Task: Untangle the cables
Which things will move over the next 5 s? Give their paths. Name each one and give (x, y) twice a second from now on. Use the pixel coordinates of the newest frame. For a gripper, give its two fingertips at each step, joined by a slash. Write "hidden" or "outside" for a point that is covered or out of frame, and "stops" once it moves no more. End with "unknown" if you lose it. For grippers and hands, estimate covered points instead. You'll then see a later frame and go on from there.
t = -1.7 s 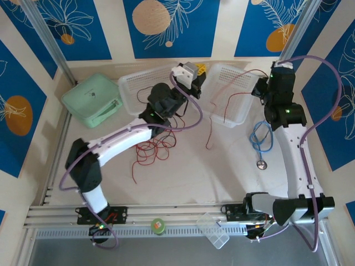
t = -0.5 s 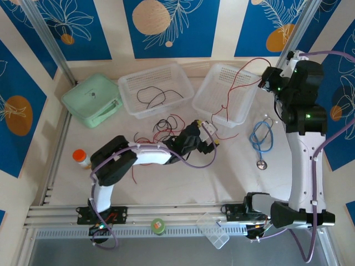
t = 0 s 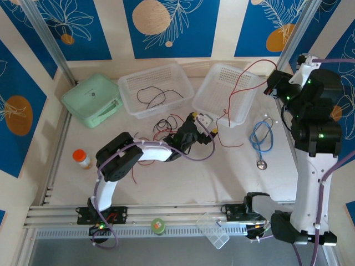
red cable: (241, 100) (241, 107) (241, 100) (241, 72) (237, 65) (225, 88) (221, 98) stops
red cable: (141, 155) (141, 155) (141, 155) (141, 155) (141, 155) (141, 155) (141, 155) (141, 155) (141, 153) (138, 142) (134, 131)
robot's left gripper: (199, 116)/(214, 128) (205, 115)/(219, 129) (186, 115)/(202, 131) (169, 117)/(187, 132) (157, 122)/(176, 135) (147, 122)/(167, 133) (137, 123)/(159, 132) (130, 131)/(148, 132) (124, 149)/(139, 144) (130, 146)/(135, 143) (131, 124)/(131, 124)
robot's right gripper: (275, 73)/(275, 73) (277, 78)/(277, 78) (275, 80)/(275, 80) (290, 22)/(290, 22) (272, 18)/(272, 18) (244, 72)/(244, 72) (233, 84)/(240, 87) (233, 85)/(244, 89) (231, 99)/(244, 102) (229, 110)/(241, 113) (222, 117)/(234, 120)

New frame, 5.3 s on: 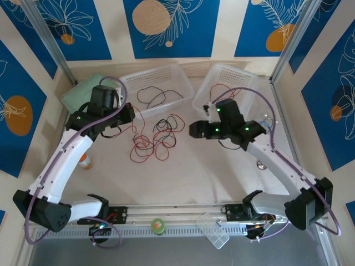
red cable: (133, 124) (136, 120) (138, 118) (138, 117) (137, 117) (138, 114) (163, 95) (197, 57) (210, 62) (214, 68) (224, 83)
robot's left gripper: (132, 113)/(132, 112) (136, 109)/(136, 109) (137, 107)/(137, 107) (136, 107)/(136, 107) (135, 106)/(135, 106) (133, 116)/(133, 116) (149, 125)/(155, 126) (149, 119)/(159, 121) (143, 122)/(155, 124) (138, 125)/(150, 126) (136, 125)/(149, 126)
robot's right gripper: (191, 130)/(202, 130) (155, 138)/(164, 134) (141, 135)/(151, 132) (139, 134)/(144, 132) (140, 132)/(141, 132) (166, 114)/(166, 114) (196, 77)/(196, 77) (226, 26)/(227, 26) (230, 32)/(230, 32) (248, 51)/(248, 51) (246, 70)/(246, 70)

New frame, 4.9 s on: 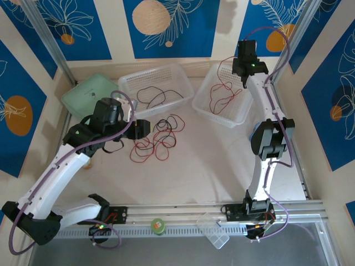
red cable: (225, 80) (221, 93) (221, 97) stops
black cable: (165, 130) (165, 130) (165, 130) (165, 130) (167, 129) (172, 127) (177, 126) (182, 121) (187, 114) (185, 105) (182, 105)
red cable: (144, 146) (144, 146) (144, 146) (144, 146) (147, 146) (155, 146) (163, 147) (169, 145) (176, 143) (175, 147) (173, 147)
red cable: (161, 139) (161, 139) (161, 139) (161, 139) (162, 139) (166, 139) (169, 140) (173, 140) (176, 139) (177, 140) (173, 142)
red cable: (161, 147) (161, 147) (161, 147) (161, 147) (164, 147) (169, 148) (175, 149) (176, 150) (175, 150) (177, 154) (173, 159)
coiled black cable: (163, 126) (163, 126) (163, 126) (163, 126) (165, 127) (170, 130) (175, 133) (180, 134) (185, 135) (189, 139) (190, 155)
robot's left gripper: (137, 125)/(149, 126) (132, 129)/(145, 129) (137, 137)/(149, 137) (157, 132)/(166, 134) (164, 138)/(171, 141) (164, 138)/(166, 139) (176, 127)/(176, 128) (178, 118)/(178, 118) (182, 105)/(182, 105) (176, 90)/(177, 90) (176, 89)/(176, 89)
robot's right gripper: (247, 66)/(247, 66) (240, 91)/(242, 91) (232, 95)/(245, 97) (223, 107)/(235, 109) (225, 113)/(237, 115) (225, 115)/(237, 117) (221, 121)/(232, 123) (193, 141)/(203, 143) (186, 134)/(197, 133) (185, 131)/(192, 132) (188, 129)/(198, 129)

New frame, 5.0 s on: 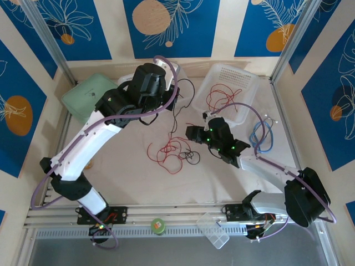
black cable: (182, 105) (181, 97) (180, 89) (175, 81) (160, 74) (155, 79) (158, 90) (159, 95) stops
red cable: (172, 147) (173, 148) (174, 149) (177, 153) (178, 158) stops
red cable: (172, 159) (173, 159) (173, 159) (175, 161) (177, 166) stops
robot's left gripper: (176, 89)/(176, 89) (176, 86)/(176, 86) (175, 83)/(175, 83) (165, 66)/(165, 66) (149, 54)/(150, 54) (153, 69)/(154, 69) (158, 85)/(159, 85) (155, 82)/(173, 84) (144, 79)/(164, 82) (138, 143)/(155, 143) (143, 158)/(157, 156)
robot's right gripper: (188, 129)/(198, 129) (174, 148)/(183, 143) (169, 138)/(171, 138) (179, 148)/(180, 148) (184, 154)/(184, 154) (185, 155)/(191, 154) (203, 145)/(214, 146) (207, 148)/(220, 151) (187, 164)/(198, 165) (175, 153)/(182, 153) (183, 155)/(188, 152)

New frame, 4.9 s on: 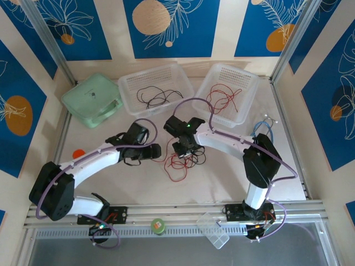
red cable: (179, 159) (179, 159) (181, 147) (183, 147) (188, 145) (190, 143) (191, 135) (210, 104) (223, 99) (224, 104) (224, 104)
red cable: (177, 167) (177, 167) (181, 161) stops
robot's left gripper: (144, 154)/(158, 153) (145, 160)/(159, 159) (158, 158)/(170, 160) (167, 141)/(179, 144) (165, 131)/(166, 131) (162, 124)/(173, 131) (174, 130)/(184, 140) (172, 125)/(183, 137) (159, 129)/(172, 138) (149, 137)/(163, 142) (149, 143)/(162, 147)
robot's right gripper: (183, 154)/(189, 151) (182, 156)/(183, 156) (185, 141)/(185, 141) (185, 142)/(185, 142) (192, 137)/(192, 137) (197, 139)/(197, 139) (194, 136)/(194, 136) (215, 100)/(215, 100) (226, 87)/(226, 87) (225, 100)/(228, 101) (226, 90)/(237, 94)

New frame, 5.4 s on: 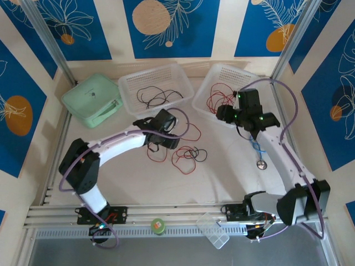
red cable: (172, 142) (173, 143) (174, 143) (175, 140) (184, 123) (199, 99) (214, 77) (221, 81) (223, 92) (222, 98) (223, 99)
robot's left gripper: (164, 137)/(175, 142) (171, 134)/(180, 142) (175, 133)/(180, 140) (176, 133)/(176, 133) (176, 96)/(176, 96) (187, 77)/(187, 77) (207, 67)/(207, 67) (216, 72)/(217, 72) (213, 88)/(214, 89) (210, 94)/(220, 101) (193, 68)/(212, 81)
robot's right gripper: (221, 112)/(231, 115) (229, 128)/(239, 131) (235, 135)/(244, 139) (232, 142)/(241, 146) (228, 145)/(237, 149) (223, 149)/(232, 153) (214, 159)/(223, 162) (213, 164)/(221, 167) (213, 164)/(221, 167) (210, 166)/(219, 169) (204, 162)/(214, 167)

